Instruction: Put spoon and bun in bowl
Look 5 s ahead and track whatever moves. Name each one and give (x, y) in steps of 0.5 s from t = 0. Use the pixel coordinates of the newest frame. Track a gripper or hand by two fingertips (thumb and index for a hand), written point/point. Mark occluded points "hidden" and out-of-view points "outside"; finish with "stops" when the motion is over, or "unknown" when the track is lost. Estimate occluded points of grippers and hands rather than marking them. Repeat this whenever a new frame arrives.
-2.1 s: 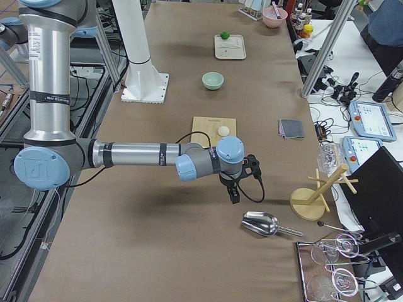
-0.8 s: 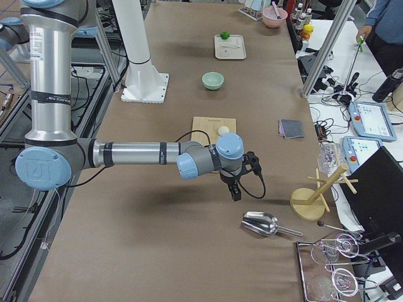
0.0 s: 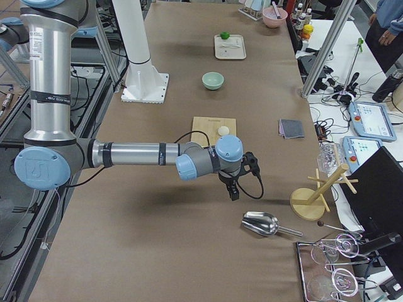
white spoon: (231, 46) (231, 46) (231, 46) (231, 46) (231, 46) (231, 46) (231, 46) (231, 46) (226, 58) (217, 75) (219, 77)
left gripper (near arm): (234, 200)/(235, 198) (234, 194)/(235, 191) (234, 188)/(234, 185) (235, 178)/(236, 175) (237, 168)/(238, 165) (238, 163)/(239, 159) (238, 160)/(239, 157) (238, 157)/(240, 154) (236, 149)/(237, 145) (231, 137)/(232, 134) (227, 136)/(228, 131)
right gripper (far arm): outside outside outside outside (232, 43)/(232, 40) (233, 45)/(233, 42) (233, 49)/(233, 46) (233, 53)/(233, 50) (228, 63)/(228, 60) (218, 76)/(218, 73) (218, 75)/(218, 73)
hand on the right: (380, 38)/(380, 43) (392, 31)/(393, 35) outside outside outside outside outside outside outside outside outside

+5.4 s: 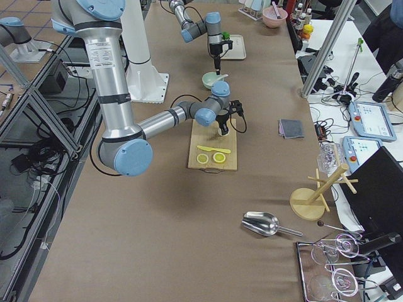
white round bun: (224, 131) (228, 118) (219, 97) (209, 76) (209, 80) stops
left gripper (near arm): (225, 135)/(225, 129) (228, 120)/(229, 116) (218, 98)/(221, 95) (206, 76)/(211, 74) (214, 85)/(216, 83) (221, 123)/(222, 120) (228, 165)/(228, 162) (229, 186)/(230, 183) (230, 189)/(231, 186) (230, 192)/(231, 189) (231, 193)/(232, 189)
right gripper (far arm): (218, 75)/(218, 72) (227, 58)/(227, 56) (229, 43)/(229, 41) (229, 28)/(231, 26) (229, 27)/(231, 25) outside outside outside outside outside outside
hand on the left: outside outside outside (363, 14)/(358, 16) (356, 14)/(352, 16) (355, 19)/(350, 22) (355, 25)/(349, 27) (358, 30)/(352, 33) (356, 26)/(350, 29) (355, 22)/(348, 25) (355, 27)/(348, 30)
hand on the right: outside outside outside outside (390, 33)/(389, 38) (384, 41)/(382, 46) (378, 50)/(374, 56) (374, 50)/(369, 56) (371, 44)/(367, 50) (369, 38)/(364, 44) (371, 47)/(367, 52)

